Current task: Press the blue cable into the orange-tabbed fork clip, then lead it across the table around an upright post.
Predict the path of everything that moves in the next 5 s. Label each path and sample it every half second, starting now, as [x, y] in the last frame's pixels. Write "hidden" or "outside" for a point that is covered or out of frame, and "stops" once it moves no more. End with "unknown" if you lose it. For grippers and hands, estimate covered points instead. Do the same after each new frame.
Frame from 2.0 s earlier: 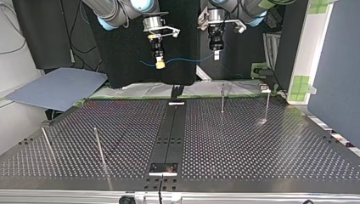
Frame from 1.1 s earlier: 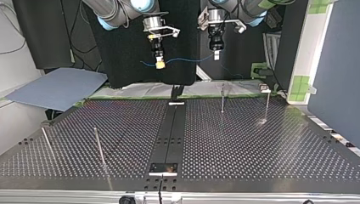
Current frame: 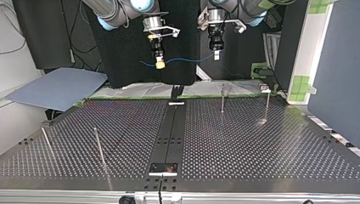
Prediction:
blue cable: [183, 59] [183, 59] [183, 59] [183, 59] [184, 58] [186, 55] [187, 53] [187, 54] [186, 55] [188, 58] [191, 63]
robot's left gripper: [217, 59] [217, 59] [217, 59] [217, 59] [217, 59] [212, 54] [212, 53] [212, 53] [214, 53] [221, 51] [222, 52]
robot's right gripper: [161, 65] [161, 65] [161, 65] [161, 65] [161, 65] [165, 60] [165, 57] [165, 57] [165, 58] [162, 67] [168, 69]

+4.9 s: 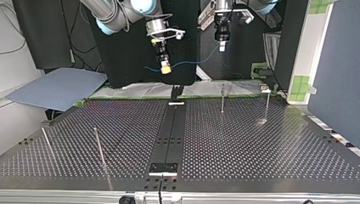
blue cable: [190, 62] [194, 66] [197, 70] [203, 69] [202, 76] [202, 79] [202, 81] [201, 82] [200, 85] [199, 88] [200, 92]
robot's left gripper: [222, 50] [224, 59] [228, 64] [234, 70] [229, 72] [231, 81] [234, 85] [234, 89] [235, 94] [237, 98] [238, 102]
robot's right gripper: [167, 70] [171, 72] [174, 77] [178, 73] [178, 78] [174, 83] [174, 83] [174, 84] [170, 87] [167, 92] [164, 95]

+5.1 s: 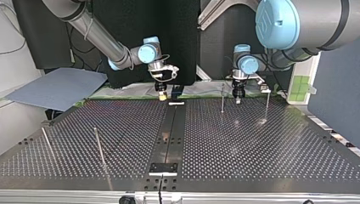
blue cable: [200, 93] [199, 94] [199, 94] [198, 94] [197, 95] [196, 95] [196, 95] [196, 95] [195, 95] stops
robot's left gripper: [238, 103] [240, 102] [239, 96] [234, 87] [233, 84] [231, 82] [227, 81] [227, 81] [226, 80] [221, 77] [213, 83]

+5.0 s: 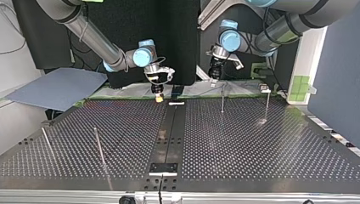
blue cable: [192, 96] [191, 95] [191, 95] [190, 96] [190, 95] [190, 95] [190, 94] [190, 94] [188, 96] [185, 102] [182, 110]
robot's left gripper: [213, 83] [206, 84] [212, 90] [210, 95] [211, 95] [212, 96] [214, 96] [214, 96] [212, 97] [208, 102] [207, 107]
robot's right gripper: [160, 98] [160, 98] [161, 97] [162, 97] [162, 97] [162, 97] [162, 97] [162, 97] [162, 100] [159, 107] [158, 118]

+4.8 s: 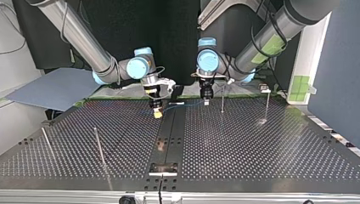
blue cable: [183, 105] [180, 118] [176, 130] [169, 139] [161, 146] [147, 150] [130, 150] [113, 152] [99, 156] [89, 153] [87, 150]
robot's left gripper: [207, 104] [207, 113] [213, 131] [210, 149] [205, 157] [194, 161] [167, 150] [152, 153] [145, 160] [131, 154] [124, 148]
robot's right gripper: [159, 113] [157, 125] [142, 135] [135, 143] [123, 150] [102, 154] [86, 155] [71, 155] [56, 155] [47, 156] [43, 154]

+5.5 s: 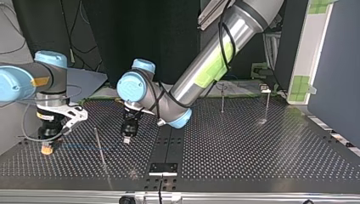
blue cable: [84, 148] [96, 145] [101, 143] [101, 142] [99, 141] [97, 138] [96, 136] [95, 134] stops
robot's left gripper: [127, 142] [129, 140] [134, 142] [136, 142] [136, 142] [137, 142] [139, 143] [138, 143] [139, 142] [140, 141] [142, 139]
robot's right gripper: [51, 146] [64, 132] [80, 122] [84, 114] [87, 106] [95, 99] [96, 91] [96, 83] [95, 83] [100, 83] [99, 87]

